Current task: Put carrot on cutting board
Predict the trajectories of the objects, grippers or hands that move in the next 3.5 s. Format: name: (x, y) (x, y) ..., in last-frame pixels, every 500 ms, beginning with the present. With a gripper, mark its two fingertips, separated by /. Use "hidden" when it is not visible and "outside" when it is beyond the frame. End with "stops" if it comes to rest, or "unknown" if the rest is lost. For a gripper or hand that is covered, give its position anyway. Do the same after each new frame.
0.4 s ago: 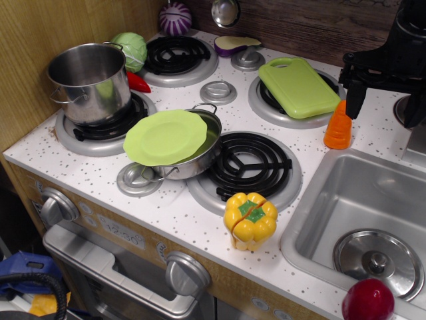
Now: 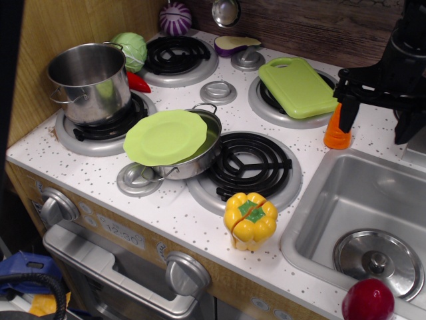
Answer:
orange toy carrot: (339, 127) (339, 127) (339, 127) (339, 127) (339, 127) (335, 126) (331, 106) (334, 76)
black robot gripper: (345, 132)/(400, 144) (336, 121)/(388, 134) (327, 110)/(376, 123) (323, 113)/(370, 126) (323, 126)/(362, 136) (320, 128)/(350, 136) (315, 107)/(345, 117) (318, 77)/(347, 89)

